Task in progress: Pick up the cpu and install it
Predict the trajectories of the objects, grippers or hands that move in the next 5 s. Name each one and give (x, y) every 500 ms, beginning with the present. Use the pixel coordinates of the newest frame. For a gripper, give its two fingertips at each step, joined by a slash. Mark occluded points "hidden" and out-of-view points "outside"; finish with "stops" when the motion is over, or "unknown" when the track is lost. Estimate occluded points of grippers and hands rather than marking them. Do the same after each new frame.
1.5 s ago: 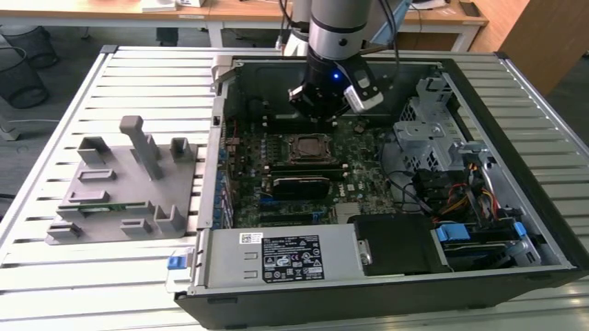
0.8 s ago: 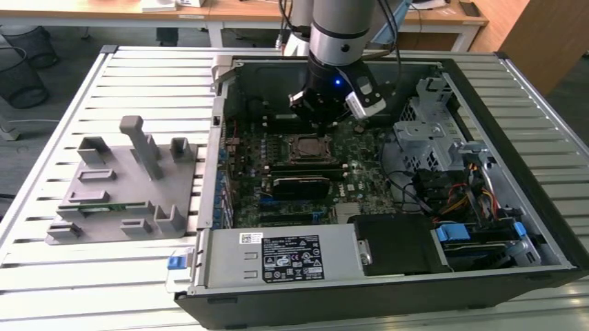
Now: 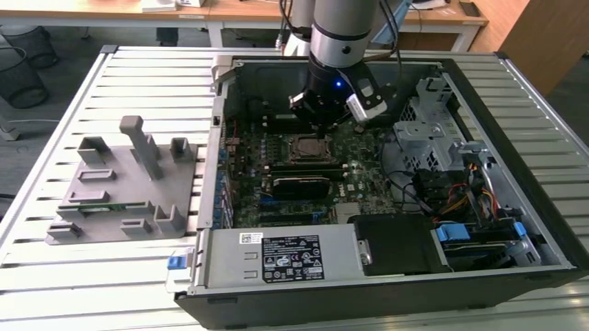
gripper: (319, 139)/(319, 139) (320, 142)/(319, 142) (320, 145)/(320, 145) (320, 147)/(320, 147) (320, 149)/(320, 149) (320, 152)/(320, 152) (316, 153)/(315, 153) (315, 155)/(315, 155) (311, 155)/(310, 155) (306, 156)/(306, 156) (304, 159)/(304, 159)

